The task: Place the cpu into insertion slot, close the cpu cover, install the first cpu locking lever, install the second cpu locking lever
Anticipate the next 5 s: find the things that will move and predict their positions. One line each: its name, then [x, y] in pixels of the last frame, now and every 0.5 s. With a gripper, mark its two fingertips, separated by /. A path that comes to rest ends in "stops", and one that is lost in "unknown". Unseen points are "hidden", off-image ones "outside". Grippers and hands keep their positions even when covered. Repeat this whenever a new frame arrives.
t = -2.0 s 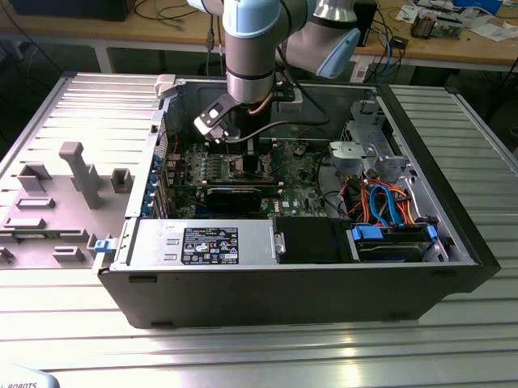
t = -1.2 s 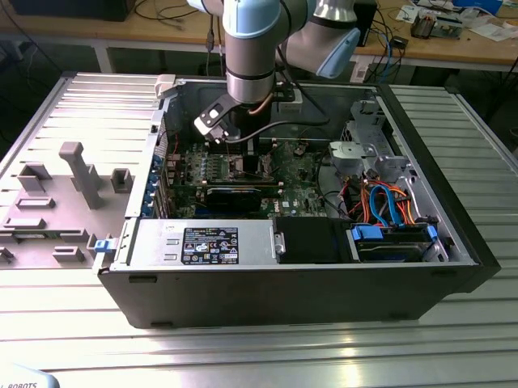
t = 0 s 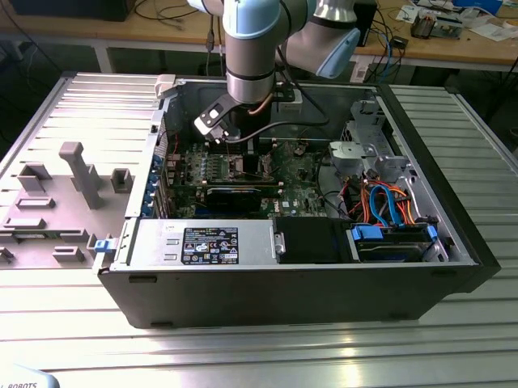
gripper: [249, 177]/[249, 160] [249, 177]/[249, 160] [249, 177]/[249, 160] [249, 178]/[249, 159] [249, 177]/[249, 157] [249, 177]/[249, 157] [249, 177]/[249, 157] [249, 174]/[248, 155] [248, 170]/[248, 154] [248, 167]/[248, 159] [248, 163]/[248, 162]

